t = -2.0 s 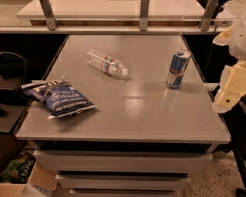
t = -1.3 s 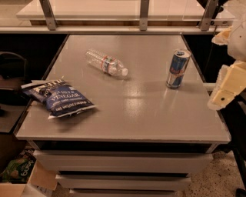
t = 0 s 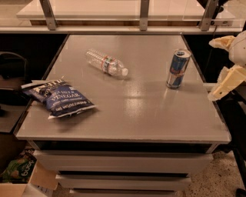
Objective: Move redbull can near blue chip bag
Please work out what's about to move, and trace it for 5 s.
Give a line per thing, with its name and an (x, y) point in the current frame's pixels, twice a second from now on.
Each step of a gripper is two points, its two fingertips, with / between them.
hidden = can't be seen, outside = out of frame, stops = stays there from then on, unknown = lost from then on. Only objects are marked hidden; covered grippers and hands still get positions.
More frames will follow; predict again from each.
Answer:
Red Bull can: (178, 69) (178, 69) (178, 69) (178, 69) (178, 69) (177, 69) (174, 70) (170, 65) (163, 61) (151, 60) (125, 60)
white gripper with yellowish fingers: (211, 97)/(211, 43) (210, 94)/(205, 43) (204, 93)/(200, 44) (195, 92)/(194, 46) (186, 90)/(189, 47) (175, 81)/(180, 54) (168, 74)/(173, 60) (163, 70)/(168, 54) (156, 65)/(162, 50) (143, 64)/(149, 49) (117, 63)/(123, 49)

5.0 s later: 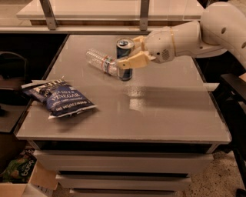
Red Bull can: (125, 60) (106, 65) (97, 70) (91, 74) (90, 76) (90, 78) (90, 78) (91, 78) (90, 78) stops
white gripper with yellowish fingers: (117, 63)/(123, 49) (99, 69)/(105, 55) (88, 73)/(95, 60) (83, 77)/(90, 63) (82, 79)/(88, 66) (81, 80)/(88, 67) (82, 80)/(88, 67) (82, 81)/(89, 66) (83, 90)/(92, 57) (90, 91)/(98, 54) (100, 92)/(106, 52)

